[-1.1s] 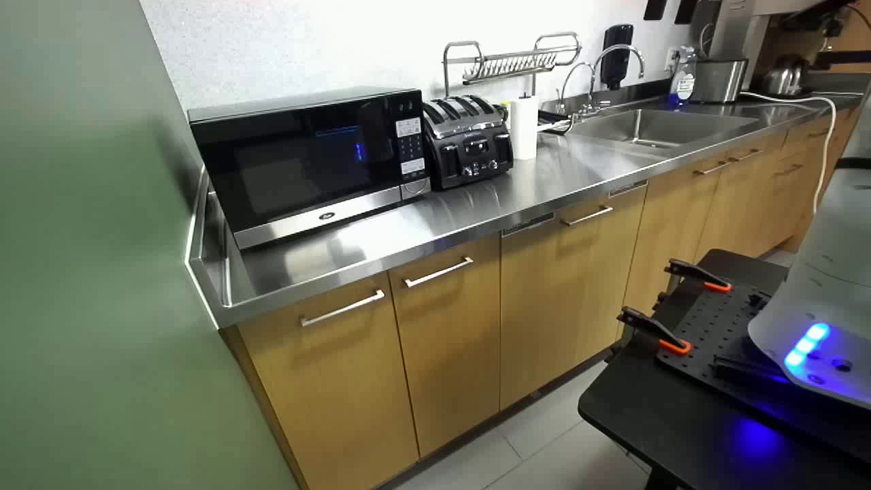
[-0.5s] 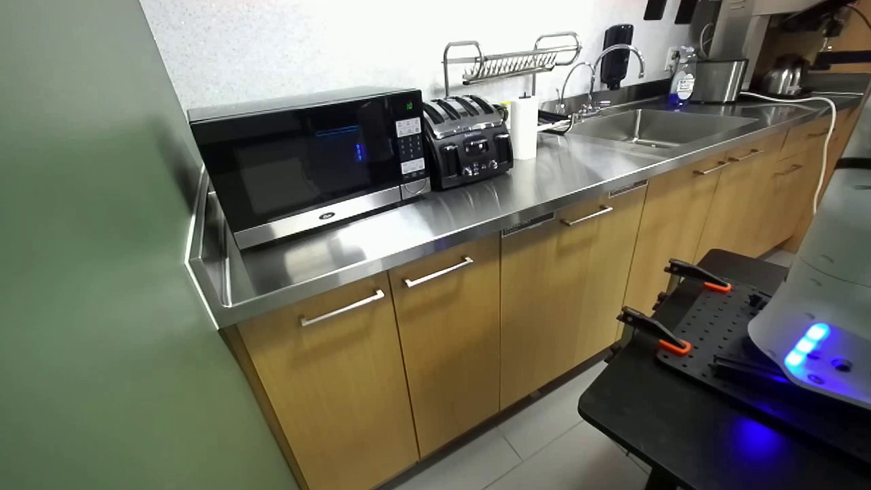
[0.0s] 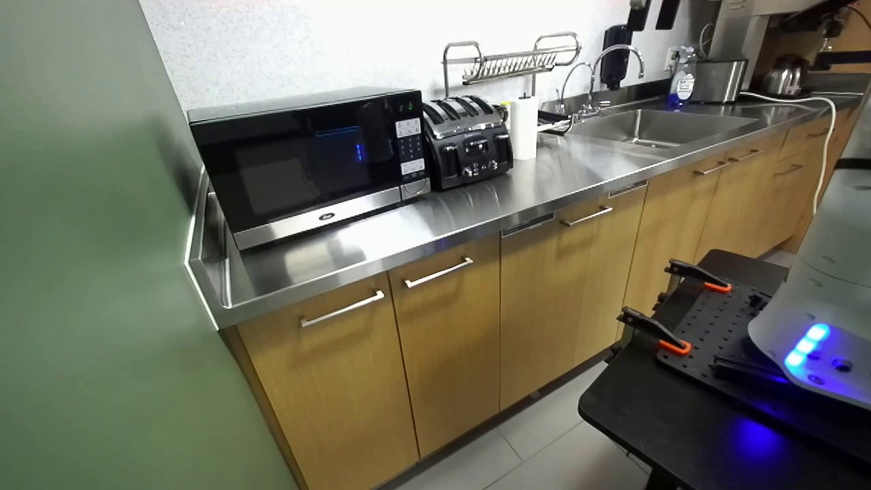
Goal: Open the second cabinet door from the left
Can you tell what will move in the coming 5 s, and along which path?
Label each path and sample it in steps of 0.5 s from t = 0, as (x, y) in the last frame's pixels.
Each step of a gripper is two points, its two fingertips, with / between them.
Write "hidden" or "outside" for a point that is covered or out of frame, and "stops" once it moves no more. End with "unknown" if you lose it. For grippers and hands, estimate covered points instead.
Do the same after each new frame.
gripper: (657, 30)/(631, 31) (577, 91)/(553, 114) (567, 108)/(545, 135) (560, 119)/(537, 156) (545, 166)/(535, 210) (532, 188)/(531, 232) (501, 197)/(506, 239) (458, 239)/(468, 277) (447, 243)/(457, 280) (438, 264)/(444, 299) (437, 263)/(442, 298)

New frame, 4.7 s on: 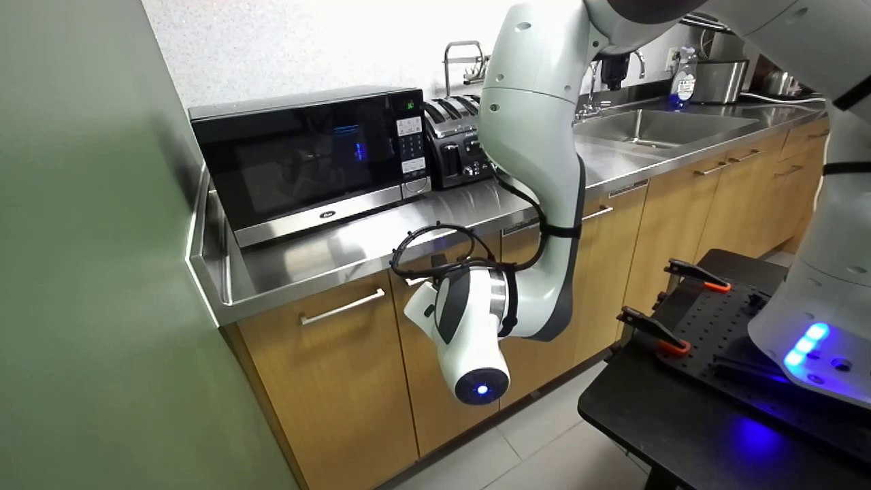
wooden cabinet door with metal handle: (450, 343) (450, 343) (450, 343) (450, 343) (452, 344) (460, 349) (482, 358) (500, 365) stops
gripper: (436, 264)/(442, 299) (437, 260)/(442, 295) (434, 265)/(436, 287) (416, 270)/(419, 289) (414, 277)/(414, 282) (422, 284)/(423, 288) (471, 300)/(472, 305) (522, 291)/(522, 303) (567, 277)/(565, 319) (561, 239)/(547, 288) (509, 214)/(487, 257)

